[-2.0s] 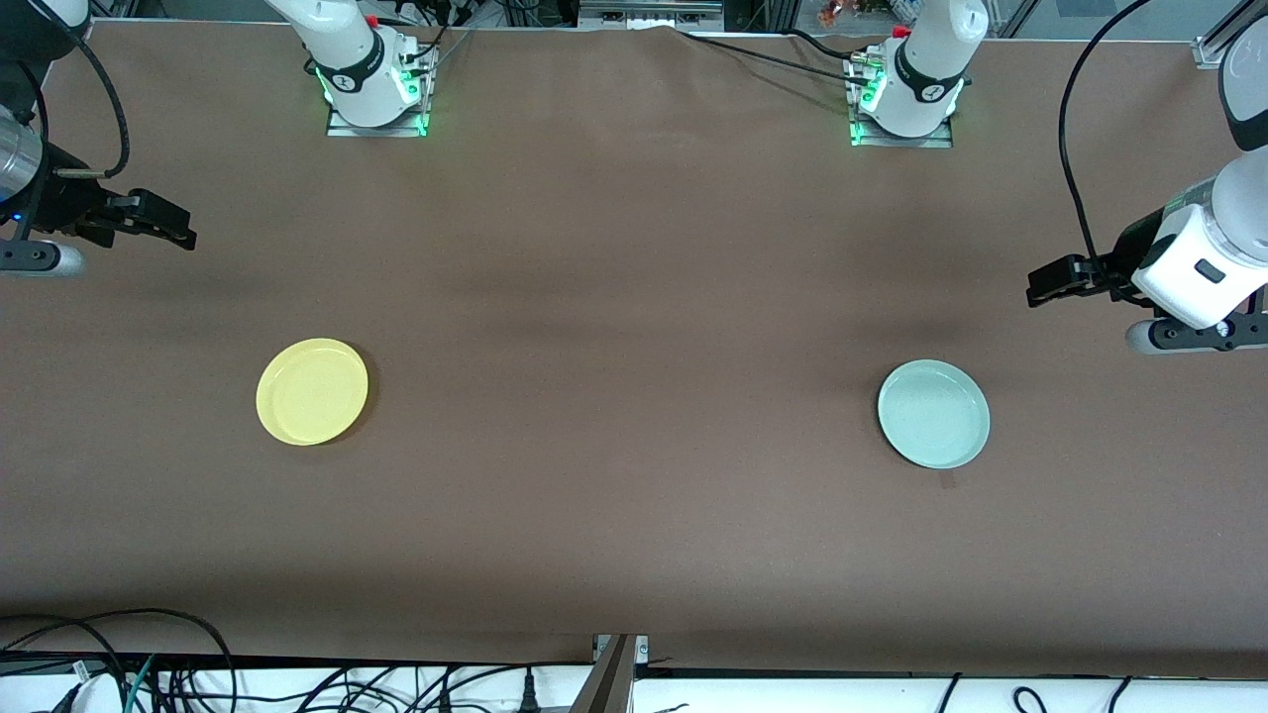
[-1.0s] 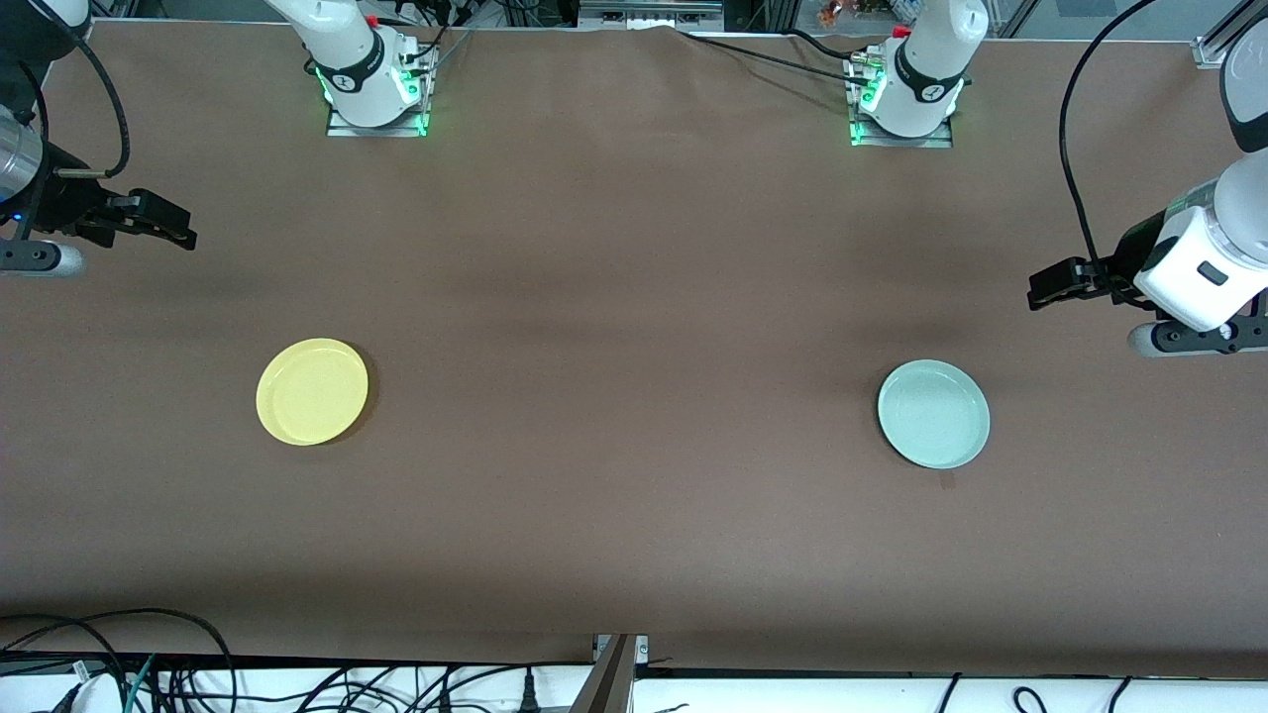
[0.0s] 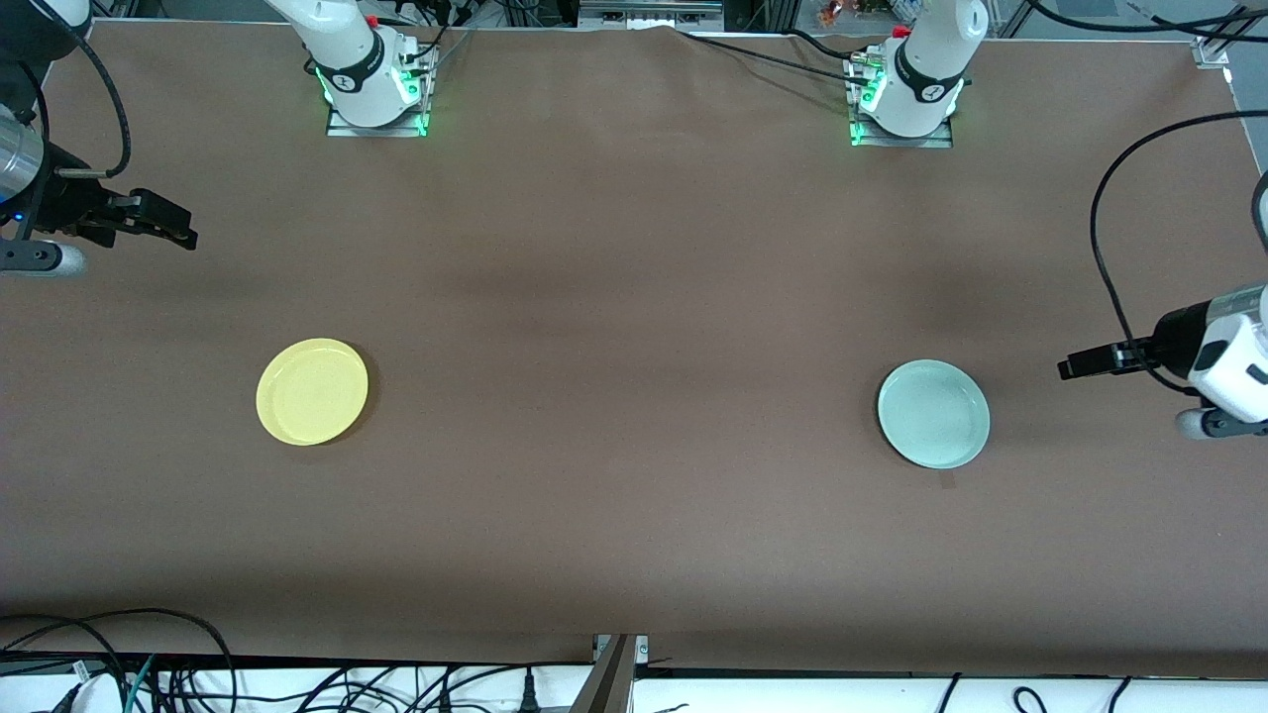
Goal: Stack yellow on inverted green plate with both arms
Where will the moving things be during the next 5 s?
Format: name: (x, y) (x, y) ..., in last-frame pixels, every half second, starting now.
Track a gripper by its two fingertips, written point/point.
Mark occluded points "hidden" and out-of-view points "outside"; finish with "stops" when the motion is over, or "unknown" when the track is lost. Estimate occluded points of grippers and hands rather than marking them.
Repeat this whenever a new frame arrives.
green plate: (933, 414) (933, 414) (933, 414) (933, 414) (933, 414) (933, 414) (928, 411) (917, 422) (880, 444) (823, 460) (784, 459)
robot's left gripper: (1063, 369)/(1126, 361) (1015, 408)/(1064, 408) (989, 420)/(1033, 420) (970, 417)/(1013, 418) (960, 413)/(1003, 416) (956, 411)/(996, 418) (966, 414)/(977, 416) (975, 428)/(976, 429) (945, 464)/(946, 465) (877, 473)/(879, 473) (818, 471)/(819, 472)

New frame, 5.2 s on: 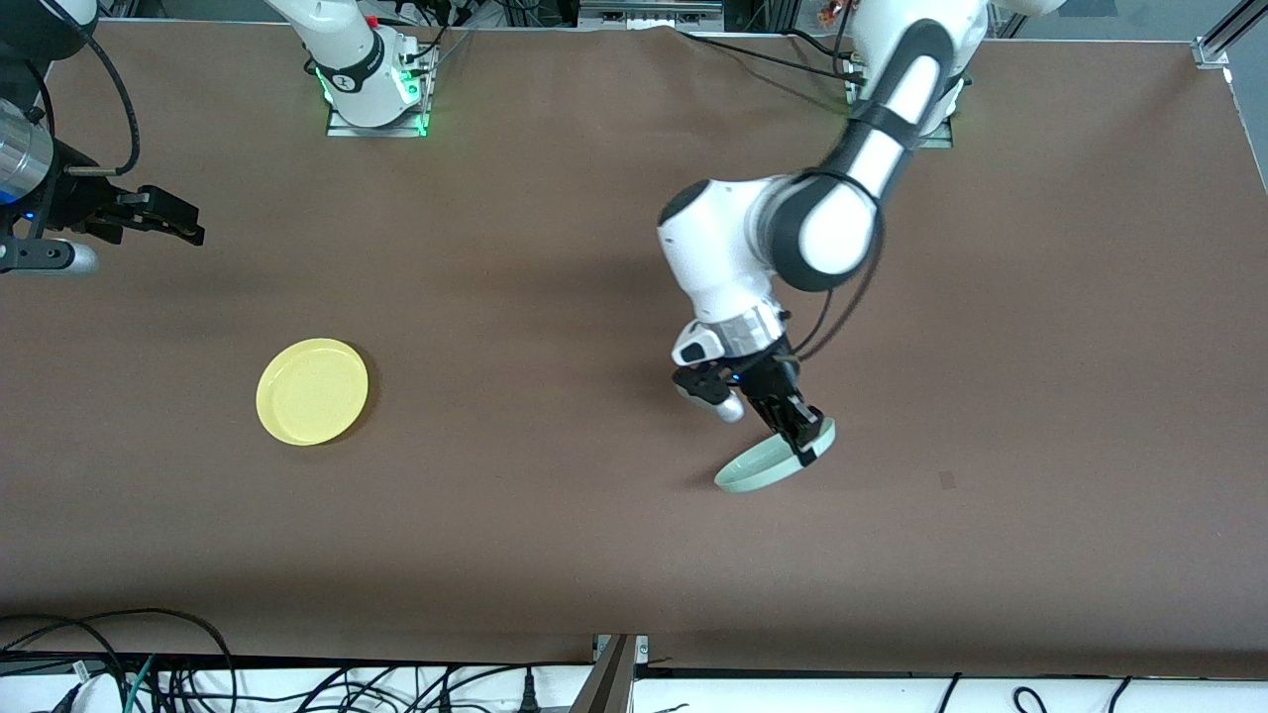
green plate: (775, 456) (734, 430) (712, 410) (692, 391) (671, 378) (650, 365) (652, 376) stops
robot's left gripper: (807, 460)/(808, 460) (758, 424)/(759, 424) (728, 386)/(728, 386) (707, 370)/(708, 370) (675, 343)/(677, 342) (631, 310)/(659, 306) (601, 278)/(645, 275) (630, 298)/(690, 296) (814, 373)/(888, 376) (1013, 371)/(1089, 370) (1082, 331)/(1156, 328)
robot's right gripper: (123, 236)/(197, 238) (123, 236)/(198, 238) (123, 236)/(198, 238) (123, 236)/(198, 238) (123, 236)/(198, 238) (123, 236)/(198, 238) (123, 236)/(198, 238) (118, 238)/(192, 241) (144, 294)/(207, 302) (198, 357)/(250, 365) (241, 383)/(277, 390)

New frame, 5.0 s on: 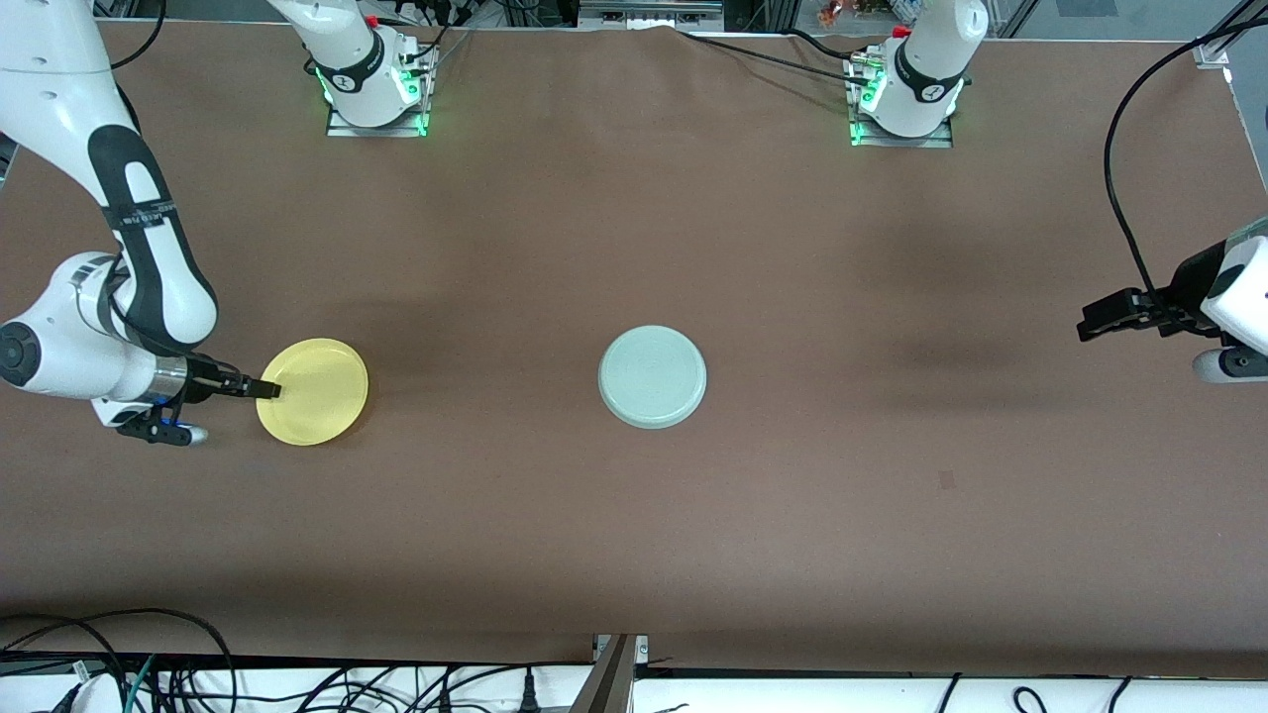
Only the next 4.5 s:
yellow plate: (311, 392) (322, 395) (357, 403) (480, 409) (596, 406) (649, 390) (660, 377) stops
robot's right gripper: (239, 383)/(276, 390) (272, 389)/(275, 390) (308, 388)/(309, 388) (435, 386)/(436, 386) (555, 383)/(556, 383) (611, 359)/(612, 360) (605, 353)/(620, 359) (526, 347)/(570, 367) (344, 324)/(400, 339) (172, 231)/(250, 247)

